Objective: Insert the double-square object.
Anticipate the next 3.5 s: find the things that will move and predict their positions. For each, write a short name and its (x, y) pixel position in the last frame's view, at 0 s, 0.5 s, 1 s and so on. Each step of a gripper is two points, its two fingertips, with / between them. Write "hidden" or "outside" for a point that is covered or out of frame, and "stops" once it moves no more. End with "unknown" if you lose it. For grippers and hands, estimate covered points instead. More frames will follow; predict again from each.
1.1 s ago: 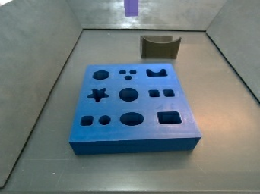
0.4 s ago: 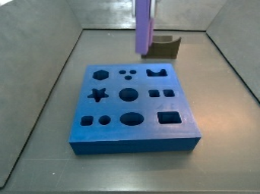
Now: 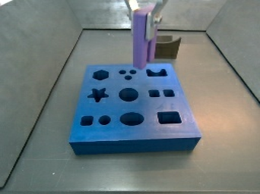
purple double-square peg: (145, 36) (144, 57) (149, 67) (160, 68) (165, 71) (166, 71) (167, 72) (168, 72)
gripper: (152, 37)/(134, 32) (146, 60)/(134, 52) (148, 71)/(141, 62) (158, 71)/(155, 62) (160, 73)/(159, 63) (160, 75)/(157, 65) (165, 75)/(161, 65) (160, 76)/(157, 66)

